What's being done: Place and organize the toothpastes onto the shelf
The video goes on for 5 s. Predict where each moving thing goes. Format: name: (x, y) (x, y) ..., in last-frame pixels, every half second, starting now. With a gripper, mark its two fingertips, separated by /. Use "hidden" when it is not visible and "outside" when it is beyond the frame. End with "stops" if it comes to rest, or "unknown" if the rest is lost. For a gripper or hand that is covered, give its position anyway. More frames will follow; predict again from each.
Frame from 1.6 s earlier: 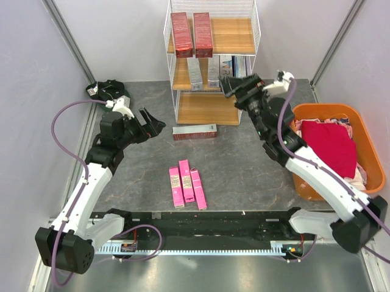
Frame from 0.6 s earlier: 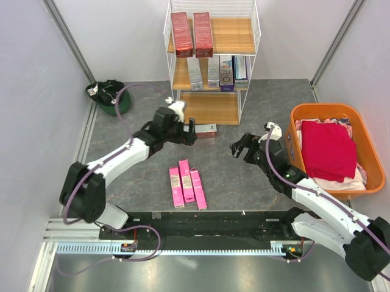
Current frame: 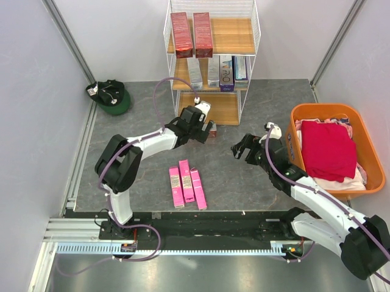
red and silver toothpaste box: (194, 132) (199, 135) (203, 137) (202, 147) (201, 145) (203, 146) (201, 150) (179, 140) (164, 137) (161, 140) (158, 134)
pink toothpaste box: (186, 181) (186, 181) (186, 181) (186, 181) (186, 181) (187, 184) (187, 191) (187, 195) stops
robot's left gripper: (188, 126)/(205, 135) (190, 125)/(205, 132) (196, 136)/(210, 144) (193, 148)/(209, 157) (188, 143)/(205, 151) (196, 141)/(210, 149) (204, 148)/(211, 152) (184, 133)/(191, 135) (164, 133)/(169, 132) (162, 135)/(162, 133) (161, 128)/(160, 127)
robot's right gripper: (232, 148)/(249, 152) (234, 149)/(250, 154) (234, 150)/(250, 154) (233, 150)/(250, 154) (233, 151)/(250, 154) (233, 151)/(249, 155) (233, 151)/(250, 155) (231, 152)/(248, 155) (223, 150)/(237, 152) (202, 157)/(209, 158) (179, 155)/(182, 155)

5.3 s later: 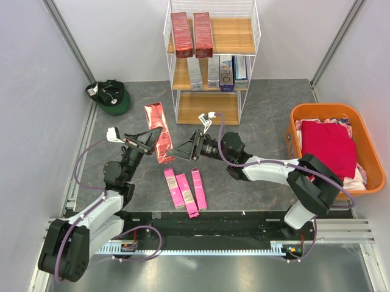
red and silver toothpaste box: (159, 133) (160, 132) (160, 137) (166, 140) (163, 137) (159, 133) (160, 130) (163, 130) (171, 126) (183, 111) (198, 71)
robot's left gripper: (162, 128)/(161, 126) (164, 128)/(162, 126) (174, 134)/(175, 132) (173, 142)/(175, 142) (171, 139)/(172, 139) (164, 134)/(164, 133) (166, 129)/(165, 128) (169, 132)/(168, 131) (162, 129)/(170, 129) (143, 124)/(159, 122) (148, 132)/(164, 129)
robot's right gripper: (168, 153)/(171, 152) (166, 153)/(168, 152) (173, 154)/(174, 152) (183, 157)/(184, 154) (187, 150)/(194, 142) (191, 146)/(198, 142) (181, 143)/(184, 142) (180, 139)/(182, 138) (187, 134)/(190, 133) (199, 126)/(203, 124) (210, 84)/(216, 83)

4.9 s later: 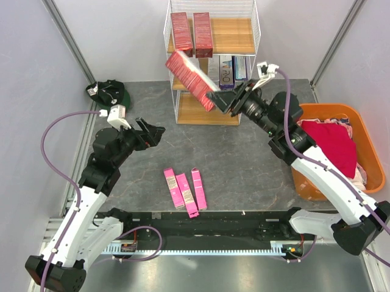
red and silver toothpaste box: (193, 80) (216, 38) (220, 27) (219, 30) (221, 34) stops
pink toothpaste box: (174, 188) (174, 188) (174, 188) (174, 188) (174, 188) (174, 188) (174, 188) (174, 188) (174, 188) (176, 186) (177, 174)
robot's left gripper: (147, 131)/(163, 128) (151, 136)/(166, 133) (153, 137)/(167, 134) (153, 137)/(168, 134) (154, 138)/(168, 136) (155, 139)/(169, 137) (158, 145)/(172, 141) (157, 173)/(172, 165) (162, 184)/(173, 177) (176, 176)/(180, 174) (171, 168)/(174, 166)
robot's right gripper: (208, 93)/(213, 92) (221, 48)/(228, 50) (226, 37)/(232, 42) (218, 37)/(228, 46) (216, 38)/(230, 49) (220, 47)/(236, 56) (238, 73)/(256, 80) (236, 118)/(254, 123) (232, 137)/(249, 141) (231, 139)/(248, 142) (226, 141)/(242, 142)

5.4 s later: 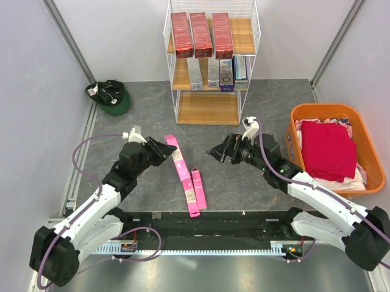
pink toothpaste box: (177, 158) (179, 150) (181, 143) (184, 138) (187, 140) (187, 136) (187, 117) (189, 110) stops
robot's left gripper: (173, 148)/(175, 147) (175, 134)/(175, 133) (177, 131)/(177, 130) (177, 132)/(177, 128) (163, 129)/(171, 119) (151, 132)/(164, 123) (148, 132)/(162, 124) (147, 133)/(161, 125) (148, 133)/(162, 125) (152, 134)/(166, 126) (163, 138)/(177, 131)
robot's right gripper: (208, 151)/(221, 150) (201, 157)/(209, 157) (194, 162)/(199, 162) (192, 158)/(194, 158) (195, 156)/(198, 157) (192, 153)/(195, 154) (186, 133)/(190, 136) (187, 118)/(189, 121) (185, 116)/(193, 126) (190, 124)/(201, 134) (197, 141)/(210, 148)

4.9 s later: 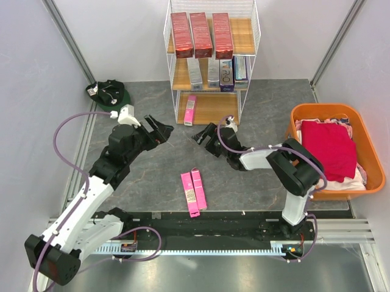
pink toothpaste box: (190, 195) (190, 195) (190, 195) (193, 194) (200, 191) (200, 192) (200, 192) (201, 192) (199, 187) (187, 175) (185, 159)
pink toothpaste box: (199, 189) (199, 189) (199, 189) (202, 189) (211, 189) (212, 189) stops
robot's left gripper: (157, 134)/(172, 127) (167, 153)/(181, 147) (173, 183)/(184, 178) (187, 185)/(195, 181) (200, 179)/(205, 178) (195, 174)/(197, 174) (190, 174)/(200, 172) (196, 180)/(208, 180) (203, 178)/(209, 179) (178, 157)/(183, 155) (180, 148)/(182, 144)
robot's right gripper: (193, 137)/(206, 145) (205, 143)/(220, 148) (212, 145)/(228, 147) (215, 145)/(231, 148) (216, 144)/(232, 148) (214, 146)/(230, 149) (214, 147)/(230, 150) (214, 148)/(230, 150) (216, 148)/(232, 150) (213, 150)/(229, 152) (190, 172)/(206, 167)

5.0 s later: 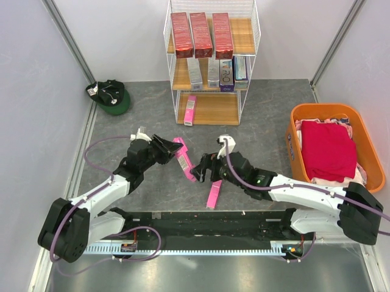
pink toothpaste box: (185, 159) (186, 152) (189, 151) (189, 150) (202, 147) (205, 135) (200, 119) (199, 113) stops
robot's left gripper: (179, 148)/(182, 144) (182, 143)/(183, 139) (182, 143)/(184, 138) (178, 146)/(184, 136) (153, 137)/(167, 129) (153, 138)/(167, 129) (153, 136)/(167, 128) (154, 136)/(167, 128) (155, 136)/(169, 128) (157, 136)/(171, 128) (161, 138)/(175, 131)
robot's right gripper: (191, 170)/(208, 166) (188, 169)/(199, 166) (192, 165)/(198, 163) (192, 164)/(199, 162) (204, 157)/(209, 158) (208, 145)/(212, 147) (200, 126)/(204, 130) (199, 122)/(202, 126) (194, 117)/(197, 122) (192, 118)/(202, 129) (199, 131)/(210, 141)

